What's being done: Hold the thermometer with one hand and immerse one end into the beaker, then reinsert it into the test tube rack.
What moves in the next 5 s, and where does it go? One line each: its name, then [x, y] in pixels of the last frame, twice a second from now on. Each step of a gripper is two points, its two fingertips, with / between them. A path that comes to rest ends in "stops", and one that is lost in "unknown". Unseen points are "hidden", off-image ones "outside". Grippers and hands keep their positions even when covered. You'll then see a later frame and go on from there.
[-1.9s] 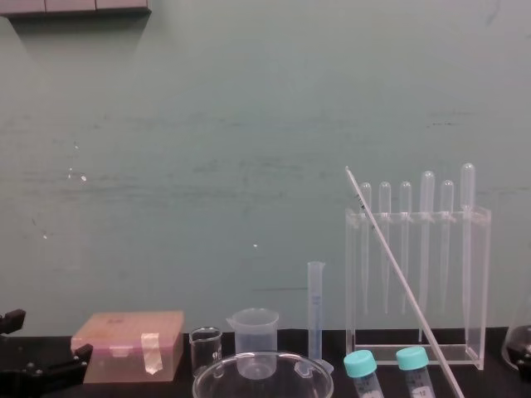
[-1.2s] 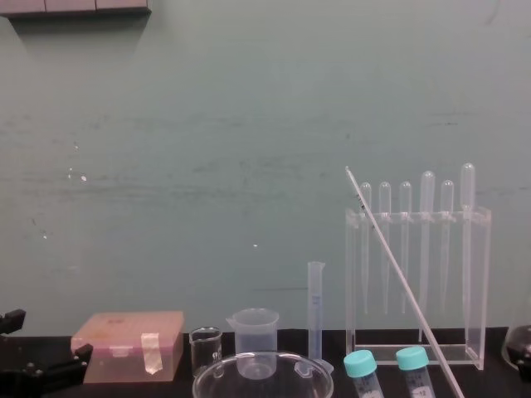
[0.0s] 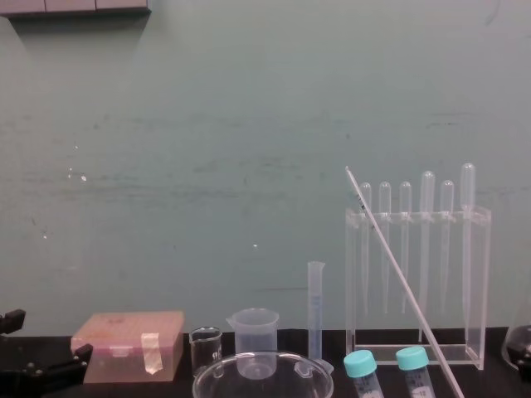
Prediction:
glass thermometer: [420, 313] [420, 313] [420, 313] [420, 313] [420, 313] [420, 313] [420, 313] [420, 312] [424, 300] [444, 252] [463, 188]
right black gripper: [521, 367]/[510, 352] [515, 300]/[501, 291] [442, 212]/[467, 207] [363, 240]/[413, 231] [340, 241]/[389, 227] [334, 241]/[379, 226] [343, 238]/[373, 229] [356, 235]/[364, 231] [366, 220]/[372, 217] [402, 152]/[408, 151] [433, 75]/[439, 77]

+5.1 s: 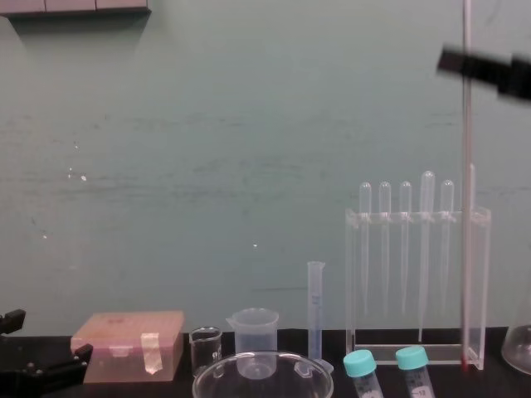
glass thermometer: [466, 174] [377, 38] [249, 134] [255, 246] [257, 287] [257, 288] [257, 285] [258, 288] [256, 290] stops
right black gripper: [440, 60]/[445, 61] outside [222, 0]/[228, 0] [217, 127]/[223, 127] [218, 169]/[224, 166] [218, 170]/[225, 167] [218, 167]/[225, 165] [217, 171]/[224, 168] [215, 174]/[221, 170] stops

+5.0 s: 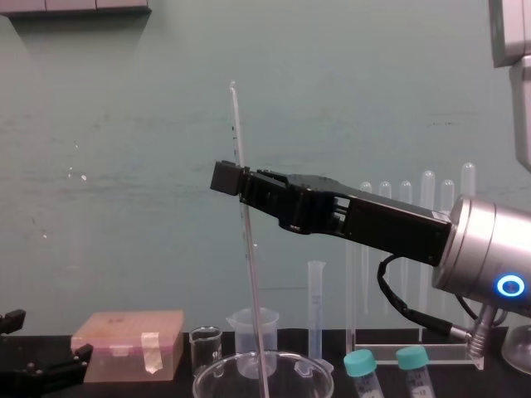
glass thermometer: [255, 292] [256, 290] [256, 292] [256, 290] [255, 288] [256, 286] [255, 289] [255, 289] [256, 288] [254, 268] [264, 164]
right black gripper: [213, 176]/[220, 172] [214, 174]/[221, 171] [214, 176]/[221, 172] [214, 174]/[221, 172] [212, 172]/[218, 169] [213, 171]/[220, 168] [212, 174]/[219, 171] [212, 174]/[219, 170] [213, 173]/[219, 170] [213, 152]/[220, 150] [212, 120]/[219, 120]

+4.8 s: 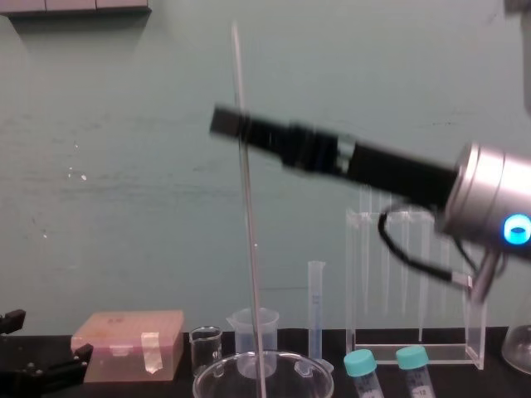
glass thermometer: [251, 239] [284, 51] [421, 46] [455, 139] [471, 206] [459, 239] [450, 269] [448, 282] [443, 294] [429, 306] [421, 313]
right black gripper: [212, 120]/[219, 120] outside outside outside [432, 103]/[438, 103] [419, 139]/[425, 138] [409, 172]/[415, 170] [404, 187]/[410, 185] [400, 195]/[410, 193] [398, 175]/[428, 176] [397, 163]/[440, 165]

